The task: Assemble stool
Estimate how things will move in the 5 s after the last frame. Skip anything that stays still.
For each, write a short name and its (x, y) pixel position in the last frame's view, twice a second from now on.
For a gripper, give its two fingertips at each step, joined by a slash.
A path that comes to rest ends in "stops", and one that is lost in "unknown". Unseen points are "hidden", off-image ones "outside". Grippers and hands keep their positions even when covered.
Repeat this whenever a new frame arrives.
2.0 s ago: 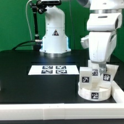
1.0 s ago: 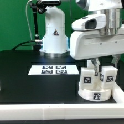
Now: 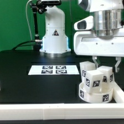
white tagged stool leg: (105, 77) (105, 77) (104, 77) (104, 77) stops
white tagged stool leg: (94, 82) (94, 82) (93, 81) (92, 81) (91, 81) stops
gripper: (103, 70)/(114, 71) (104, 70)/(113, 72) (109, 70)/(113, 72) (112, 69)/(111, 73) (112, 69)/(111, 74) (116, 59)/(119, 64) (110, 60)/outside (108, 59)/outside (107, 61)/outside (111, 60)/outside (114, 63)/(122, 57)

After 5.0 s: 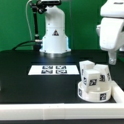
white tagged stool leg: (103, 76) (103, 76) (103, 76) (103, 76) (103, 76) (103, 76) (105, 76) (107, 76) (108, 76) (108, 77) (110, 77)
gripper: (114, 63)/(122, 57) (110, 66)/(114, 60) (105, 70)/(110, 64) (104, 73)/(108, 66) (104, 71)/(106, 68) (103, 71)/(107, 68) (101, 71)/(110, 69) (102, 69)/(114, 70) (102, 69)/(114, 70) (104, 69)/(113, 71) (108, 68)/(113, 72)

